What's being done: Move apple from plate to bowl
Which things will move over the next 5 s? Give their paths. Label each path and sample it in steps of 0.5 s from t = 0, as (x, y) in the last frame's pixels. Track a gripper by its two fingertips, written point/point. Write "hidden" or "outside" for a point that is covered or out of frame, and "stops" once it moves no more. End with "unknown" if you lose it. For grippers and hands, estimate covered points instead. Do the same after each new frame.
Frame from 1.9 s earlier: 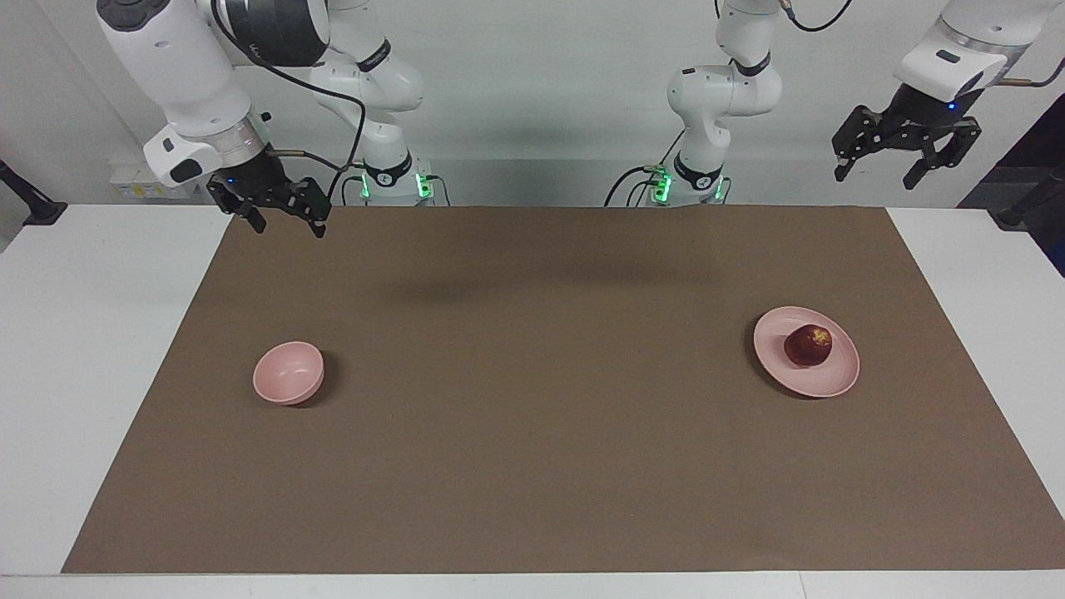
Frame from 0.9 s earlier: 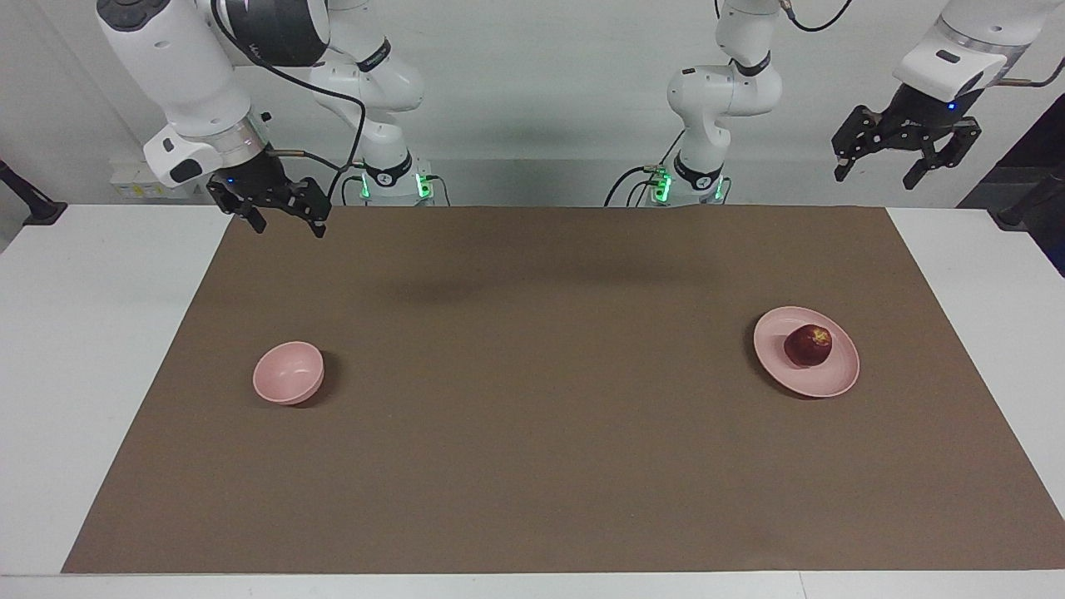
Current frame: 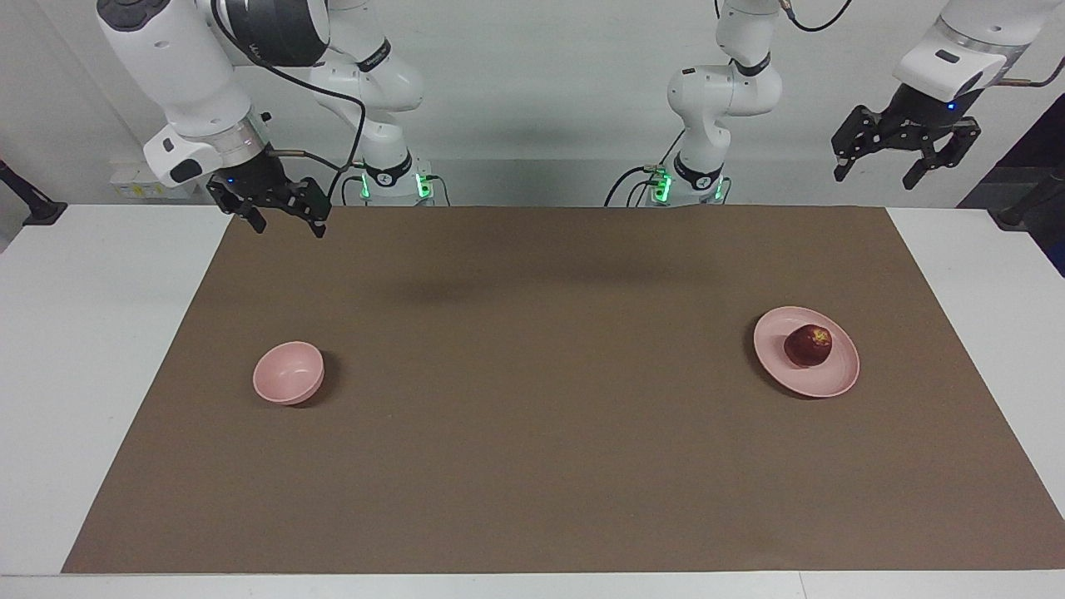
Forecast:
red apple: (809, 344) (809, 344) (809, 344) (809, 344) (809, 344) (809, 344) (809, 344) (808, 344) (807, 342) (806, 333) (764, 321)
robot's left gripper: (842, 177)/(906, 183) (841, 177)/(905, 184) (831, 194)/(893, 201) (802, 242)/(858, 249) (799, 279)/(852, 284) (813, 311)/(863, 313) (796, 339)/(844, 341) (792, 353)/(836, 354) (793, 350)/(828, 351) (797, 343)/(833, 344) (757, 325)/(792, 328)
robot's right gripper: (264, 228)/(319, 232) (264, 228)/(319, 232) (264, 228)/(319, 232) (264, 228)/(319, 232) (264, 228)/(319, 232) (264, 228)/(319, 232) (264, 228)/(319, 232) (267, 223)/(320, 231) (289, 222)/(339, 231) (314, 217)/(360, 229) (323, 212)/(367, 226)

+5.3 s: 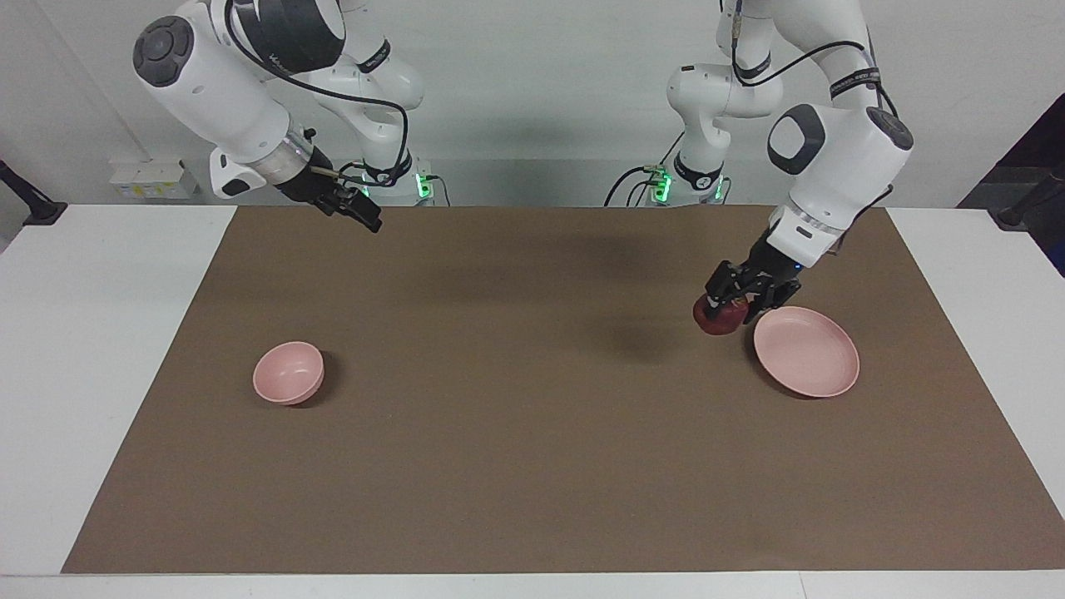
red apple: (719, 313) (640, 290) (607, 279) (575, 268) (563, 262) (557, 258) (558, 256) (557, 257) (538, 262) (484, 278) (424, 297)
robot's left gripper: (705, 316)/(737, 321) (634, 294)/(659, 303) (596, 275)/(618, 287) (571, 268)/(594, 281) (557, 264)/(580, 276) (549, 260)/(572, 272) (549, 261)/(572, 272) (549, 257)/(580, 272) (581, 274)/(622, 287) (674, 299)/(722, 310) (734, 274)/(789, 285)
robot's right gripper: (336, 211)/(378, 226) (395, 222)/(424, 246) (471, 239)/(489, 273) (512, 242)/(522, 281) (545, 244)/(550, 285) (554, 240)/(560, 282) (558, 242)/(563, 276) (558, 242)/(562, 276) (539, 250)/(549, 279) (480, 270)/(491, 298) (416, 291)/(437, 312)

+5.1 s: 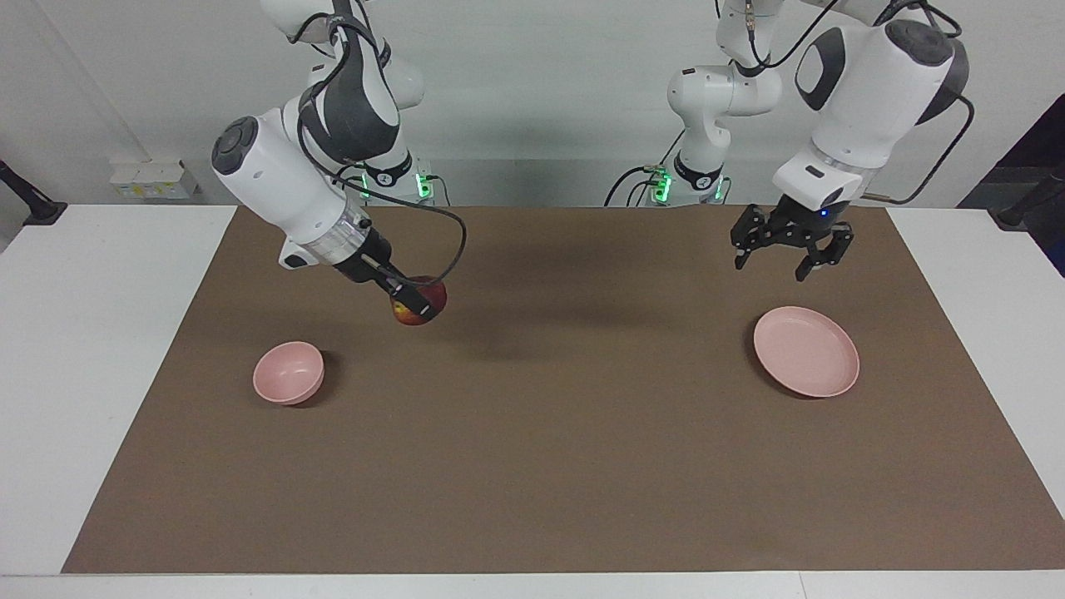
red apple: (418, 299) (346, 318) (280, 341) (274, 362) (280, 373) (285, 378) stops
robot's left gripper: (740, 267)/(796, 278) (791, 213)/(853, 221) (825, 213)/(887, 219) (837, 210)/(899, 214) stops
robot's right gripper: (408, 293)/(430, 314) (336, 313)/(372, 325) (259, 336)/(301, 349) (257, 358)/(298, 368) (267, 370)/(304, 380) (248, 359)/(296, 371) (237, 322)/(291, 328) (254, 258)/(310, 264) (257, 230)/(314, 236) stops

